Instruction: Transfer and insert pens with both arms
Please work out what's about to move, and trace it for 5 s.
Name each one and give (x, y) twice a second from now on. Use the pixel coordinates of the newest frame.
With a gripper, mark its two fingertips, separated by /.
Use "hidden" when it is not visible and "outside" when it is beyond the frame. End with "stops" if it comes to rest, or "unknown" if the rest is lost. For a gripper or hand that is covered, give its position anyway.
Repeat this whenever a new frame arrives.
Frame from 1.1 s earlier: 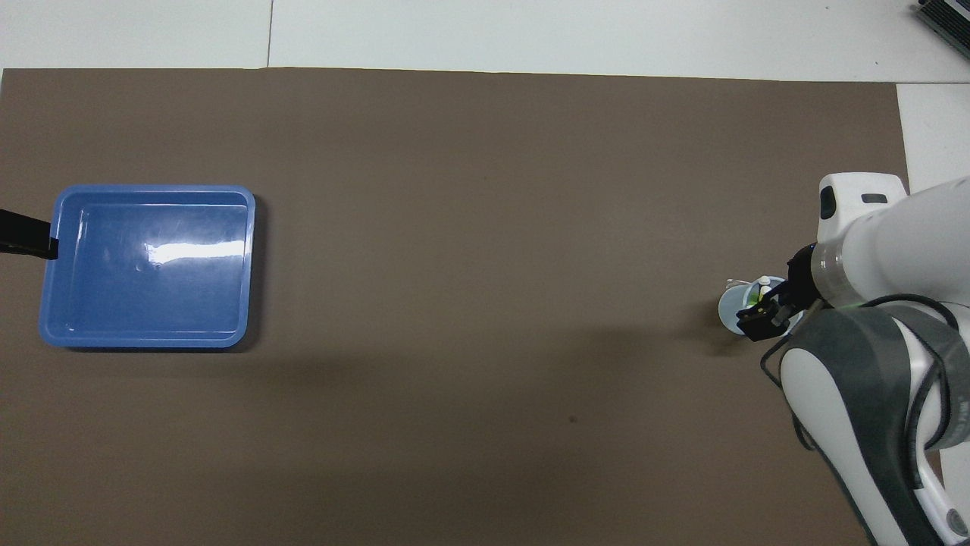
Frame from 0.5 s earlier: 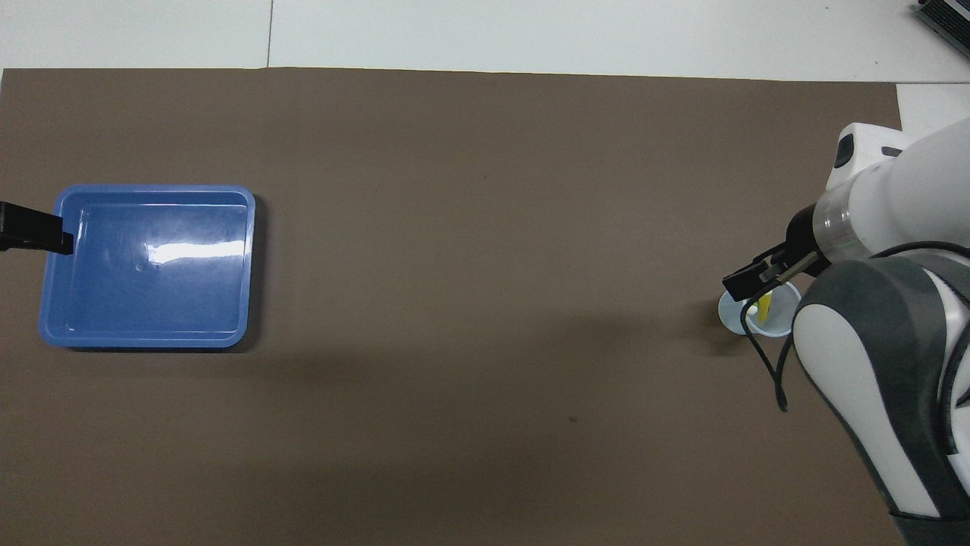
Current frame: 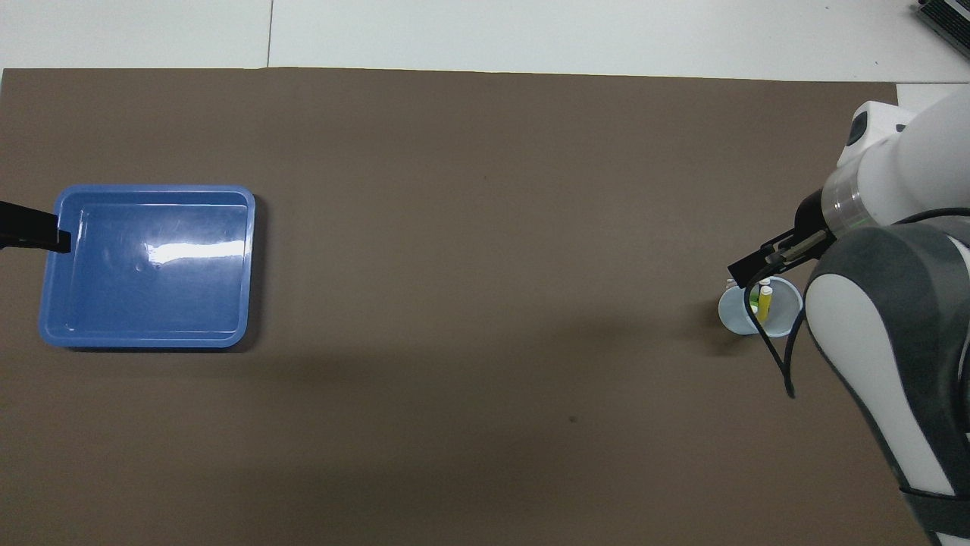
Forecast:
robot's right gripper: (803, 242)/(740, 274) (832, 253)/(765, 281) (829, 251)/(761, 278) (836, 251)/(768, 274) (840, 249)/(771, 273) (843, 248)/(772, 268) (844, 249)/(771, 265) (854, 249)/(779, 265) (877, 259)/(797, 276) (878, 259)/(798, 277) (885, 259)/(805, 275)

